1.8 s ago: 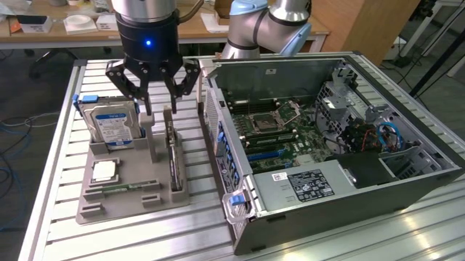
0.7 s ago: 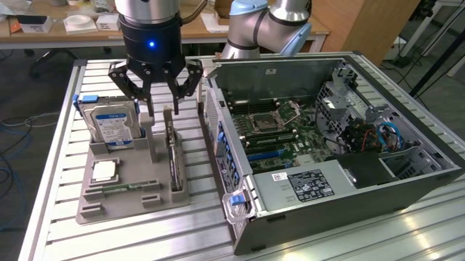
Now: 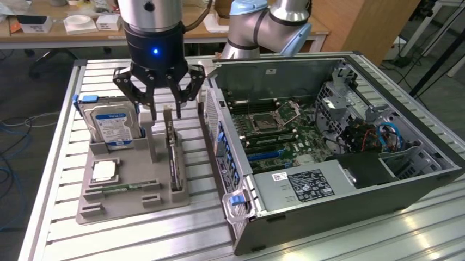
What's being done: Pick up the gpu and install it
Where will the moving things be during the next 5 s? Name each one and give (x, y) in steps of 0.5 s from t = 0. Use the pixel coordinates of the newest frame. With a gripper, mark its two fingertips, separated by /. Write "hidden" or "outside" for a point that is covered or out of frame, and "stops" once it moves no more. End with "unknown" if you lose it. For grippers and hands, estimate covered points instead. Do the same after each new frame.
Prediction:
gripper: (178, 117)/(156, 119) (178, 120)/(157, 122) (178, 124)/(157, 126) (179, 128)/(158, 129) (179, 130)/(158, 132) (179, 131)/(159, 133) (179, 132)/(159, 134) (179, 134)/(159, 136) (179, 136)/(159, 138) (179, 138)/(160, 140) (180, 140)/(160, 142)

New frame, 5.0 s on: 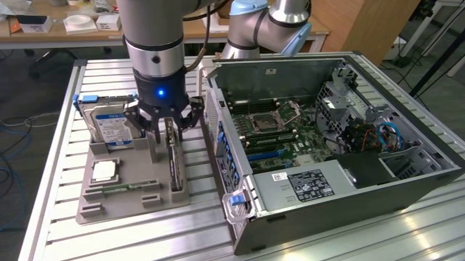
gripper: (180, 140)/(160, 142) (180, 142)/(160, 144) (180, 143)/(161, 145) (180, 145)/(161, 146) (180, 145)/(161, 147) (180, 146)/(161, 148) (180, 148)/(161, 150) (181, 150)/(162, 152) (181, 153)/(162, 155) (182, 157)/(163, 159) (182, 159)/(163, 161)

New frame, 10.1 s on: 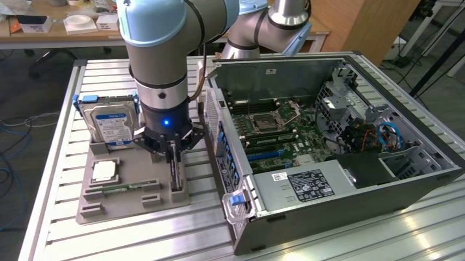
slim graphics card: (174, 157) (174, 157) (174, 157) (174, 157) (174, 156) (174, 154) (174, 153) (173, 151) (173, 149) (173, 147) (173, 145)
gripper: (178, 160)/(170, 161) (178, 160)/(170, 161) (178, 160)/(170, 161) (178, 160)/(170, 161) (178, 159)/(170, 159) (178, 157)/(170, 158) (178, 155)/(169, 156) (177, 153)/(169, 154) (177, 151)/(169, 152) (177, 149)/(169, 149) (177, 146)/(168, 147)

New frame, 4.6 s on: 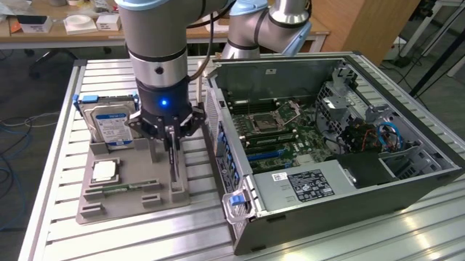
slim graphics card: (173, 146) (173, 144) (172, 142) (172, 140) (171, 138) (171, 137) (171, 135) (171, 135) (171, 134) (171, 132) (170, 130)
gripper: (177, 148)/(168, 149) (177, 146)/(168, 147) (176, 144)/(168, 144) (176, 140)/(168, 141) (176, 138)/(167, 139) (176, 137)/(167, 137) (176, 137)/(167, 137) (176, 135)/(167, 136) (176, 134)/(167, 135) stops

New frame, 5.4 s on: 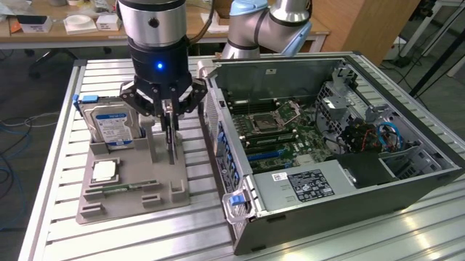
slim graphics card: (170, 128) (170, 126) (170, 125) (170, 124) (170, 123) (170, 120) (169, 117) (169, 113) (169, 109) stops
gripper: (175, 128)/(166, 129) (175, 124)/(165, 125) (175, 124)/(165, 125) (175, 124)/(165, 125) (175, 123)/(165, 124) (174, 121)/(165, 122) (174, 118)/(165, 118) (174, 113)/(164, 114) (173, 109)/(163, 109) stops

